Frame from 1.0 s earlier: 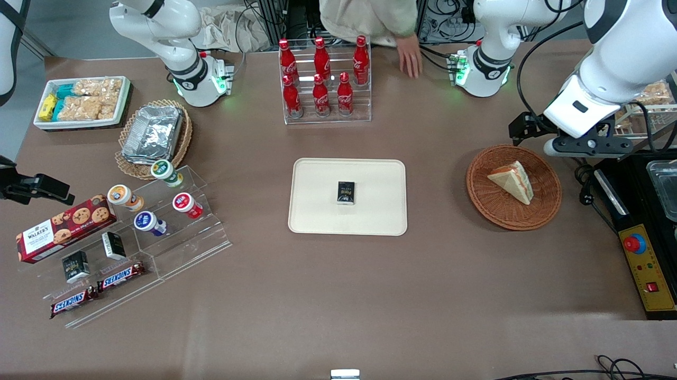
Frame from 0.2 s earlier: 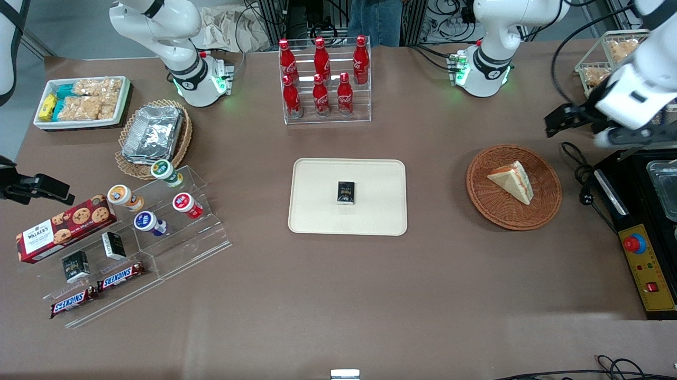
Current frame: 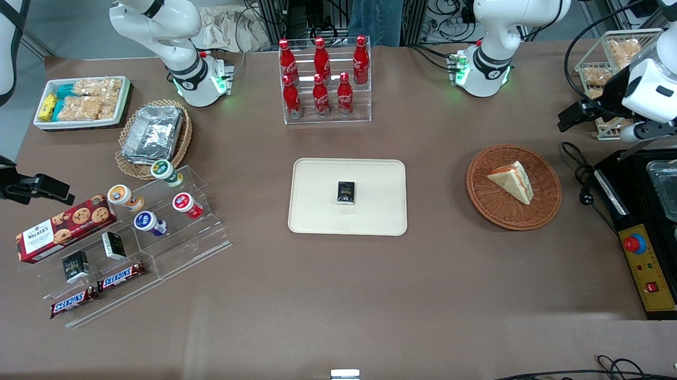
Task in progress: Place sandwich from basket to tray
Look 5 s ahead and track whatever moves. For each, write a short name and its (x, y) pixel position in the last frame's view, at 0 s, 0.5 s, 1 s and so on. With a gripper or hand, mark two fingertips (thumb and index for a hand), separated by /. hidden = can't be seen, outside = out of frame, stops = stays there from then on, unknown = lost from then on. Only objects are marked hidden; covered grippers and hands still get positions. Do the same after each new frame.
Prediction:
triangular wrapped sandwich: (513, 182) (513, 182) (513, 182) (513, 182) (513, 182) (513, 182) (502, 174) (463, 178) (412, 190) (392, 195) (392, 195)
human hand: outside (380, 12)/(385, 15) (364, 27)/(371, 33) (361, 32)/(369, 38) (371, 24)/(377, 29) (349, 8)/(356, 12) (309, 6)/(308, 10) (308, 10)/(303, 15) (330, 14)/(324, 21) (373, 13)/(368, 18) (376, 11)/(381, 16)
gripper: (560, 129)/(599, 120) (541, 140)/(570, 121) (523, 157)/(547, 137) (503, 175)/(521, 157) (498, 182)/(515, 165) (505, 179)/(513, 172) (506, 158)/(513, 155) (443, 156)/(450, 154) (389, 175)/(396, 176) (390, 184)/(396, 184) (384, 183)/(402, 184)

